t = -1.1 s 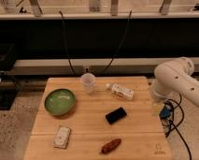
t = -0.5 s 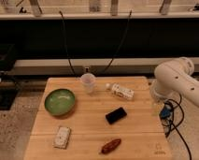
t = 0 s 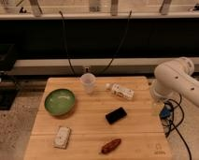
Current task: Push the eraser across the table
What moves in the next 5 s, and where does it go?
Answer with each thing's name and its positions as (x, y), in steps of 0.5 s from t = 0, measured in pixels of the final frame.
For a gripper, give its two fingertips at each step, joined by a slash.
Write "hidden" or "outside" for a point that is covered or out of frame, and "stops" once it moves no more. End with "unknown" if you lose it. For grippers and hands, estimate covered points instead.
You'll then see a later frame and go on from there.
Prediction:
robot's right gripper: (154, 116)/(148, 93) (154, 116)/(148, 93) (147, 120)/(141, 98) (143, 122)/(137, 101) (141, 124)/(135, 102) (140, 125)/(134, 103) (138, 126)/(133, 105) (137, 126)/(132, 108) (134, 121)/(132, 116) (129, 118)/(128, 117) (124, 118)/(123, 117)

